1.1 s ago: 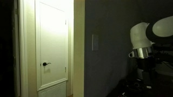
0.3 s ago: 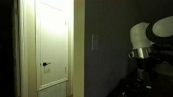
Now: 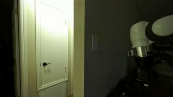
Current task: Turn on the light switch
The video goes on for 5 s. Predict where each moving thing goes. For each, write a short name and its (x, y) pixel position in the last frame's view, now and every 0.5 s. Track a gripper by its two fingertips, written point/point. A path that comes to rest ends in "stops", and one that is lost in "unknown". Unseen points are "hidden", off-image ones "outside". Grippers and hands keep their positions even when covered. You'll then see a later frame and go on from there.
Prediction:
gripper: (149, 85)/(148, 91) (135, 73)/(131, 76) (130, 67)/(126, 70) (128, 68)/(125, 71) (119, 60)/(115, 62) (108, 54)/(105, 55) (102, 49)/(101, 50) (100, 46)/(100, 46) (100, 43)/(100, 43) (99, 43)/(98, 43) (98, 43)/(98, 43)

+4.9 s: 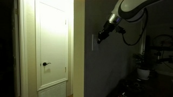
gripper: (98, 43)/(98, 43) (98, 43)/(98, 43) (100, 45)/(100, 45) (100, 45)/(100, 45) (99, 43)/(99, 43) (99, 43)/(99, 43) (98, 42)/(98, 42) (98, 43)/(98, 43) (98, 43)/(98, 43) (98, 43)/(98, 43) (101, 47)/(100, 47)

